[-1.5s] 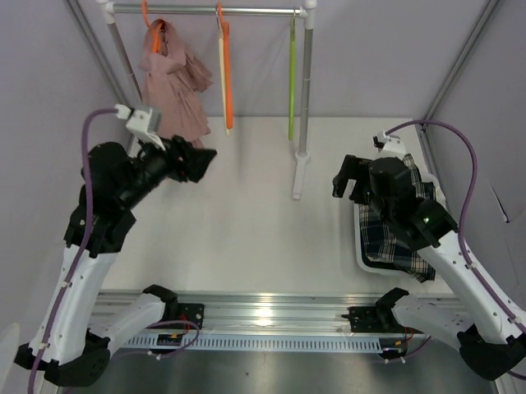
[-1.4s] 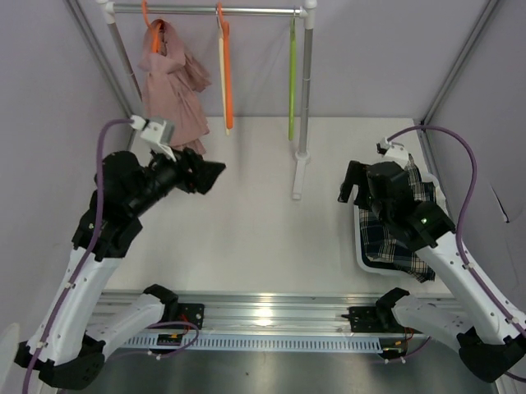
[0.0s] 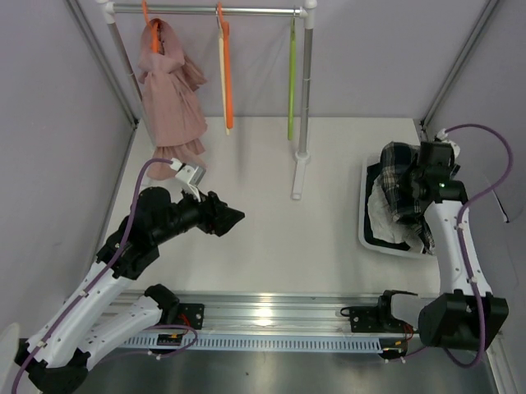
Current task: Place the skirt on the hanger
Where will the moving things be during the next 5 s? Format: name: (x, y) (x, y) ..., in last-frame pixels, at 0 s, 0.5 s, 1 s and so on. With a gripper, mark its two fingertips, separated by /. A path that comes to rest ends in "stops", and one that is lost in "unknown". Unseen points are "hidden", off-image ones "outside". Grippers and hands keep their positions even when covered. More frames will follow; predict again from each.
dark plaid skirt: (408, 190) (367, 190) (317, 195) (312, 209) (313, 214) (313, 215) (313, 216) (313, 216) (313, 217) (315, 218) (274, 210)
robot's left gripper: (228, 205)/(244, 214) (227, 205)/(243, 213) (226, 205)/(242, 214) (229, 216)/(245, 222) (211, 209)/(229, 213) (202, 207)/(222, 209) (215, 227)/(232, 227) (231, 251)/(245, 247) (245, 253)/(260, 251) (257, 249)/(258, 249) (230, 204)/(230, 204)
robot's right gripper: (404, 183)/(404, 183) (377, 156)/(377, 156) (327, 169)/(328, 169) (308, 204)/(333, 205) (269, 239)/(290, 233) (265, 252)/(276, 248) (269, 236)/(269, 236) (273, 219)/(274, 219) (277, 216)/(278, 216) (282, 211)/(283, 211) (284, 189)/(285, 189)

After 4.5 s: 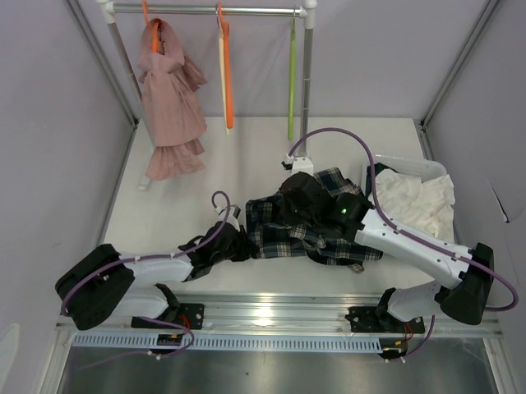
dark plaid skirt: (315, 218) (270, 209) (257, 192) (277, 218) (279, 221) (276, 222) stops
robot's left gripper: (257, 248)/(258, 248) (225, 200)/(225, 200) (188, 175)/(188, 175) (214, 224)/(214, 224) (223, 237)/(229, 237) (218, 218)/(238, 222) (201, 174)/(224, 179) (183, 89)/(208, 86) (205, 75)/(228, 73) stops
robot's right gripper: (283, 210)/(283, 210) (285, 186)/(286, 186) (320, 153)/(321, 153) (319, 213)/(319, 213) (313, 225)/(314, 225) (308, 220)/(309, 220) (305, 217)/(306, 217) stops

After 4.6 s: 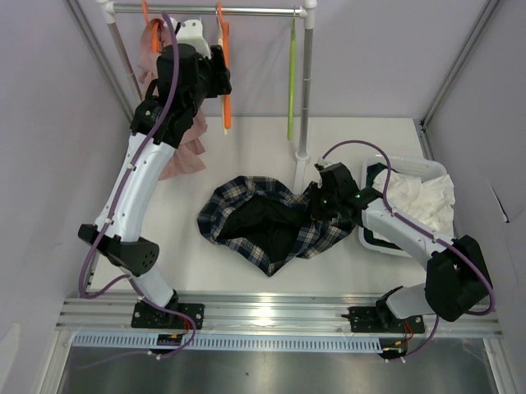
cream hanger: (223, 78) (225, 78) (230, 77) (230, 76) (224, 76) (212, 75) (200, 74) (191, 73) (185, 79) (184, 99) (190, 130)
orange hanger: (226, 69) (229, 69) (236, 66) (240, 65) (239, 64) (234, 63) (230, 61) stops
robot's left gripper: (207, 74)/(228, 72) (202, 69)/(225, 67) (208, 72)/(228, 70) (217, 72)/(236, 72) (224, 81)/(235, 81) (216, 80)/(218, 80) (198, 78)/(200, 78) (188, 71)/(191, 71) (182, 87)/(185, 87) (161, 105)/(164, 105) (161, 165)/(164, 166)

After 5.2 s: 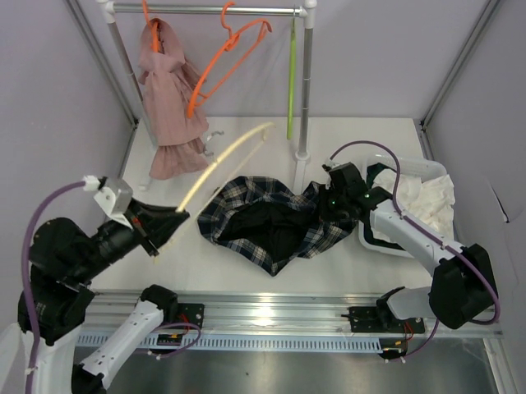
dark plaid skirt: (274, 222) (278, 222) (279, 221) (281, 221) (285, 221) (285, 223) (284, 226) (284, 228) (283, 229) stops
cream hanger: (216, 176) (247, 232) (243, 234) (254, 230) (264, 226) (267, 222) (266, 220) (270, 223) stops
robot's left gripper: (187, 209)/(189, 210) (210, 253)/(211, 255) (215, 246)/(216, 247) (224, 239)/(225, 241) (247, 233)/(248, 235) (251, 226)/(252, 228) (244, 223)/(245, 224) (257, 228)/(258, 230) (261, 227)/(262, 229) stops
robot's right gripper: (315, 218)/(315, 218) (321, 210)/(322, 210) (323, 207)/(324, 207) (322, 196)/(323, 196) (320, 199)/(321, 199) (327, 196)/(327, 196) (313, 198)/(313, 198) (311, 201)/(311, 201) (302, 207)/(322, 204) (291, 211)/(309, 203) (284, 213)/(300, 206)

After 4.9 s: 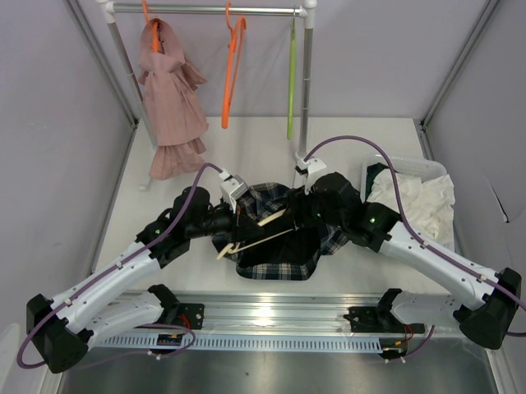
dark plaid skirt: (279, 231) (279, 231) (280, 230) (281, 230) (283, 232) (286, 233) (288, 233) (289, 232) (289, 232) (291, 232) (284, 224)
cream hanger: (273, 224) (273, 224) (273, 224) (273, 225) (277, 226) (281, 227) (286, 226) (288, 225) (288, 225) (289, 223) (283, 210)
robot's left gripper: (262, 228)/(263, 229) (262, 228)/(263, 229) (262, 228)/(263, 229) (263, 229)/(264, 230) (256, 220)/(267, 230) (216, 212)/(230, 215) (230, 247)/(242, 247) (240, 257)/(251, 261) (244, 262)/(255, 265) (246, 251)/(246, 251) (231, 226)/(231, 226)
robot's right gripper: (284, 214)/(300, 207) (285, 211)/(302, 203) (290, 200)/(302, 197) (289, 203)/(295, 202) (296, 202)/(296, 202) (302, 199)/(302, 199) (308, 198)/(308, 198) (310, 196)/(310, 196) (310, 196)/(311, 196) (312, 194)/(312, 194) (307, 183)/(308, 183)

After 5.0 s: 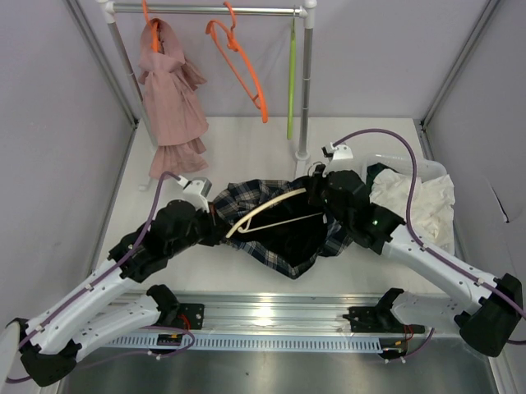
dark plaid skirt: (284, 223) (285, 220) (284, 217) (284, 219) (284, 224) (283, 226) (281, 227) (280, 228) (274, 231) (269, 234) (267, 234)
cream hanger: (282, 209) (280, 206) (279, 206) (280, 211) (281, 217) (280, 220) (279, 222) (278, 222) (274, 218) (270, 214) (268, 213)
robot's left gripper: (230, 226)/(230, 226) (223, 227)/(223, 227) (228, 218)/(228, 218) (236, 216)/(236, 216) (239, 218)/(239, 218) (240, 221)/(240, 221) (237, 223)/(237, 223) (239, 214)/(243, 215) (238, 186)/(255, 196) (252, 191)/(266, 208) (264, 198)/(272, 208)
robot's right gripper: (307, 180)/(307, 180) (305, 175)/(305, 174) (302, 175)/(303, 175) (296, 181)/(297, 180) (295, 194)/(295, 194) (290, 200)/(291, 200) (284, 205)/(285, 205) (279, 201)/(279, 201) (282, 182)/(283, 182) (279, 186)/(280, 186) (277, 185)/(278, 185)

